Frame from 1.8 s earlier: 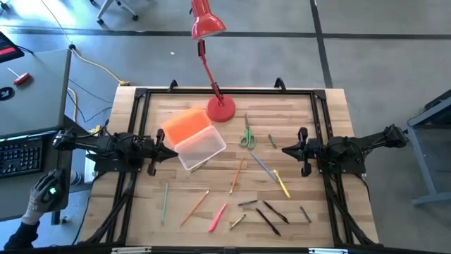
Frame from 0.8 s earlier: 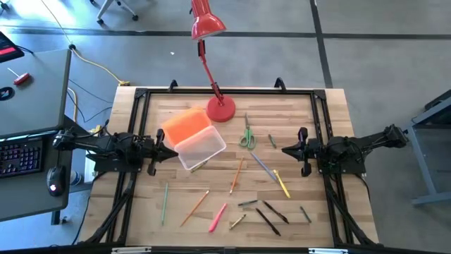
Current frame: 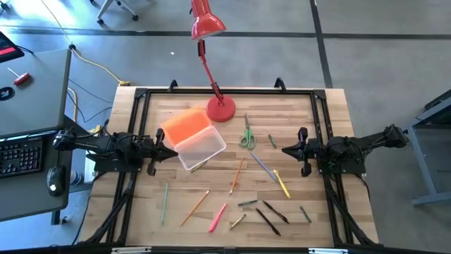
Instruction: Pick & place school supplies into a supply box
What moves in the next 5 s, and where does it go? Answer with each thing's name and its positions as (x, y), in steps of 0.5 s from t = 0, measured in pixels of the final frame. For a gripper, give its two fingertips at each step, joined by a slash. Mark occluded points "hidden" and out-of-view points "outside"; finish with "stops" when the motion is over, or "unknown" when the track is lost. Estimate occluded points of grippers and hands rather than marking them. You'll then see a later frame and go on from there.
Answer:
robot's left gripper: (178, 153)/(177, 154) (177, 157)/(177, 158) (176, 145)/(175, 147) (176, 136)/(176, 144) (171, 127)/(173, 134) (169, 120)/(172, 127) (167, 118)/(170, 124) (170, 121)/(174, 128) (172, 124)/(175, 131) stops
robot's right gripper: (282, 151)/(282, 151) (282, 151)/(282, 151) (282, 151)/(282, 151) (282, 151)/(282, 151) (282, 151)/(282, 151) (293, 145)/(293, 145) (305, 117)/(306, 117) (309, 106)/(309, 106) (293, 121)/(293, 121) (280, 116)/(280, 116) (271, 120)/(271, 120)

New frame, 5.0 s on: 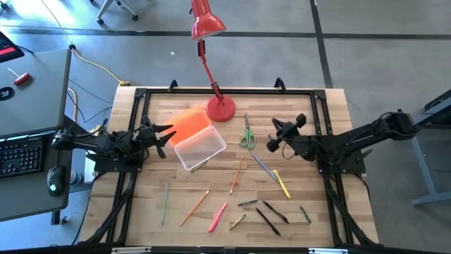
robot's right gripper: (271, 120)/(271, 120) (271, 117)/(271, 117) (271, 133)/(271, 133) (271, 141)/(271, 141) (271, 138)/(271, 138) (272, 142)/(272, 142) (269, 139)/(269, 139) (272, 134)/(272, 134) (276, 135)/(277, 135) (279, 136)/(283, 136) (277, 139)/(280, 138)

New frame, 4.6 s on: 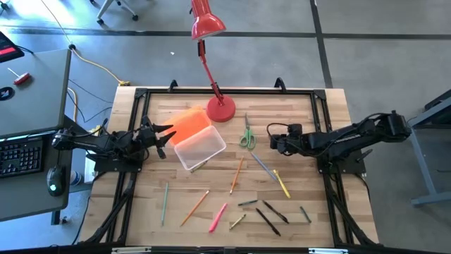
dark green crayon: (272, 141) (272, 141) (272, 141) (272, 141) (268, 140) (259, 137) (220, 144) (204, 144) (205, 142) (207, 144) hidden
robot's left gripper: (172, 125)/(175, 131) (172, 125)/(175, 131) (172, 125)/(175, 131) (172, 125)/(175, 131) (172, 125)/(175, 131) (172, 125)/(175, 131) (173, 126)/(176, 132) (173, 126)/(176, 133) (175, 131)/(177, 138) (165, 116)/(170, 121) (164, 115)/(169, 120)
robot's right gripper: (279, 136)/(283, 136) (276, 140)/(279, 139) (271, 141)/(274, 140) (271, 143)/(274, 141) (272, 141)/(274, 140) (263, 135)/(263, 135) (216, 141)/(216, 141) (199, 147)/(199, 147) (203, 142)/(203, 142) (205, 145)/(205, 144) (205, 139)/(205, 138)

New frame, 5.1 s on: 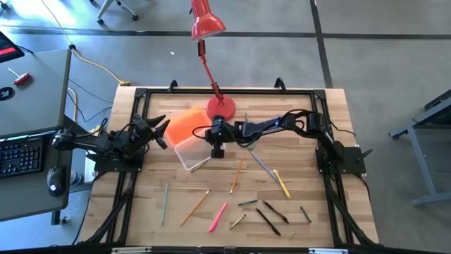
robot's left gripper: (164, 115)/(169, 120) (167, 118)/(171, 123) (171, 119)/(174, 124) (182, 127)/(183, 129) (181, 128)/(184, 134) (180, 139)/(182, 144) (177, 155)/(179, 159) (167, 162)/(170, 166) (166, 163)/(170, 167) (161, 175)/(165, 178) (163, 189)/(168, 192)
robot's right gripper: (206, 139)/(206, 137) (203, 138)/(204, 133) (202, 132)/(203, 127) (211, 129)/(212, 124) (219, 135)/(220, 130) (217, 139)/(218, 134) (217, 140)/(219, 135) (219, 137)/(220, 133) (226, 136)/(227, 131) (234, 135)/(235, 130) (233, 135)/(235, 130)

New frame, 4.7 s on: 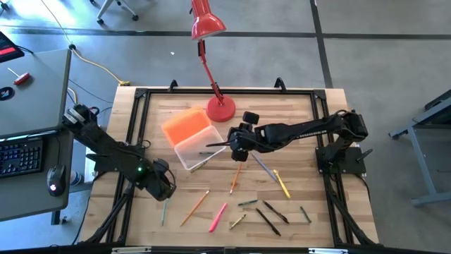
teal pencil: (165, 204) (167, 202) (170, 200) (183, 193) (195, 183) (197, 181) (197, 183) (196, 181) (195, 178) stops
robot's left gripper: (160, 182)/(165, 186) (162, 190)/(168, 193) (171, 186)/(171, 186) (192, 183)/(192, 183) (205, 169)/(206, 171) (205, 174)/(207, 178) (200, 185)/(202, 189) (190, 187)/(192, 191) (190, 187)/(191, 190) (186, 179)/(188, 183) (187, 177)/(189, 181)
robot's right gripper: (234, 135)/(235, 130) (233, 135)/(235, 130) (233, 135)/(235, 130) (233, 135)/(235, 130) (234, 135)/(235, 130) (234, 135)/(235, 130) (234, 135)/(235, 130) (233, 135)/(235, 130) (233, 136)/(235, 131) (233, 138)/(234, 133) (235, 170)/(234, 165)

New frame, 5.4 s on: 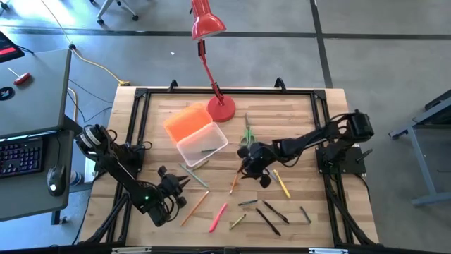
orange pencil: (237, 176) (236, 176) (235, 173) (232, 163) (217, 150) (201, 138) stops
robot's left gripper: (188, 176)/(190, 180) (190, 170)/(193, 174) (191, 168)/(193, 172) (190, 166)/(193, 170) (185, 162)/(186, 166) stops
robot's right gripper: (240, 178)/(237, 174) (235, 185)/(231, 182) (234, 183)/(233, 182) (219, 170)/(219, 170) (200, 144)/(200, 144) (195, 142)/(194, 142) (194, 143)/(193, 140) (202, 139)/(201, 136) (210, 139)/(209, 136) stops

